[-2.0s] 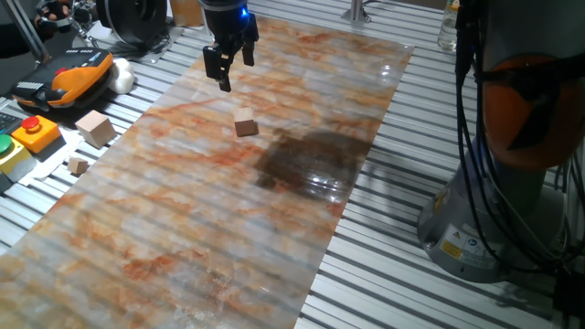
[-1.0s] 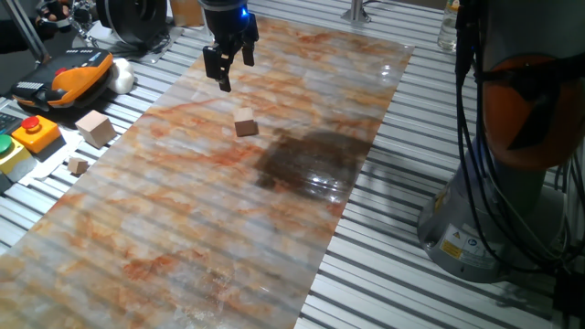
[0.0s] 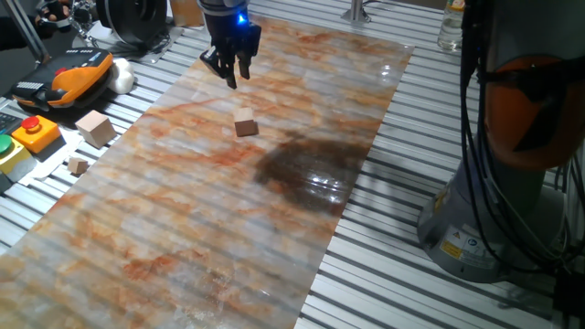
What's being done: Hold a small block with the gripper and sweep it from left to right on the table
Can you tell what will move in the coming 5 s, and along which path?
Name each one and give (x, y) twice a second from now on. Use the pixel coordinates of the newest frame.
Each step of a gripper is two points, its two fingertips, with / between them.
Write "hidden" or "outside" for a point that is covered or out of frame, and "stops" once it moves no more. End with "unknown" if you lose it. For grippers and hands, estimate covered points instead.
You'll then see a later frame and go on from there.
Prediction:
gripper: (234, 85)/(244, 77) (239, 81)/(239, 81) (239, 81)/(239, 81) (239, 81)/(239, 81) (239, 81)/(239, 81) (233, 70)/(233, 70) (221, 47)/(221, 47) (222, 44)/(222, 44) (228, 60)/(228, 60) (230, 65)/(230, 65) (230, 65)/(230, 65)

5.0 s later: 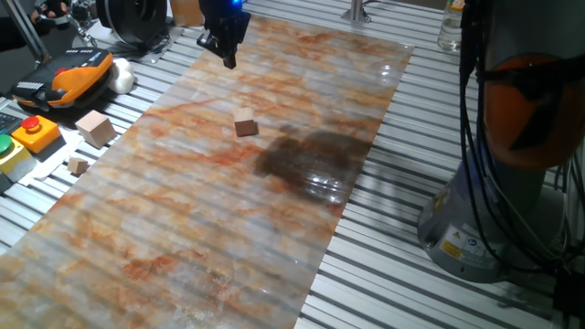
gripper: (230, 65)/(230, 65) (231, 65)/(231, 65) (231, 65)/(231, 65) (230, 65)/(230, 65) (230, 65)/(231, 65) (223, 72)/(231, 66) (221, 81)/(237, 71) (223, 92)/(238, 82) (225, 96)/(248, 84) (229, 102)/(253, 92) (230, 105)/(254, 95)

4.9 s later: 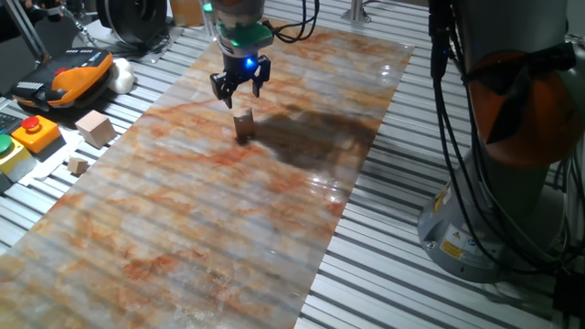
gripper: (230, 104)/(254, 95) (229, 108)/(254, 99) (230, 110)/(255, 101) (230, 111)/(255, 101) (230, 110)/(255, 102) (230, 109)/(255, 102) (229, 113)/(255, 106) (229, 116)/(254, 110) stops

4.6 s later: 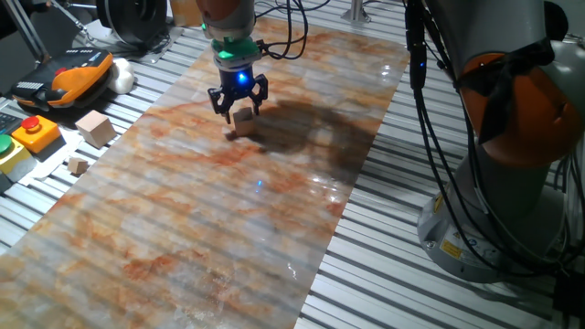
small wooden block: (245, 122) (245, 122) (245, 122) (245, 122) (245, 122) (244, 124) (244, 125) (242, 128) (241, 131) stops
gripper: (229, 120)/(254, 113) (229, 120)/(254, 113) (232, 121)/(251, 115) (234, 121)/(250, 115) (234, 122)/(250, 115) (234, 123)/(249, 116) (233, 125)/(248, 118) (232, 129)/(248, 122) (231, 130)/(247, 124) (229, 133)/(246, 126) (229, 135)/(245, 128)

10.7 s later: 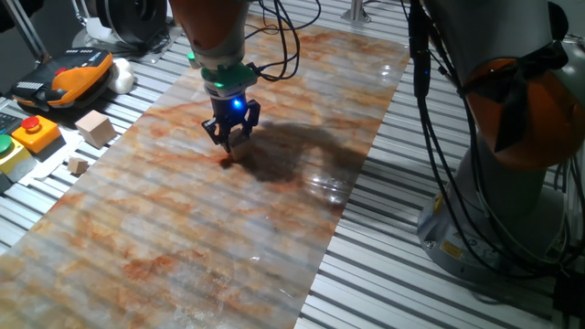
small wooden block: (239, 145) (237, 146) (234, 147) (232, 149) (230, 150) (228, 152) (226, 154) (224, 156) (222, 158) (220, 161) (218, 164)
gripper: (228, 149)/(245, 141) (225, 149)/(242, 141) (224, 150)/(241, 142) (222, 152)/(238, 144) (219, 154)/(236, 147) (218, 156)/(235, 148) (216, 158)/(233, 151) (213, 160)/(231, 152) (212, 162)/(230, 155) (210, 165)/(228, 157) (209, 170)/(227, 163)

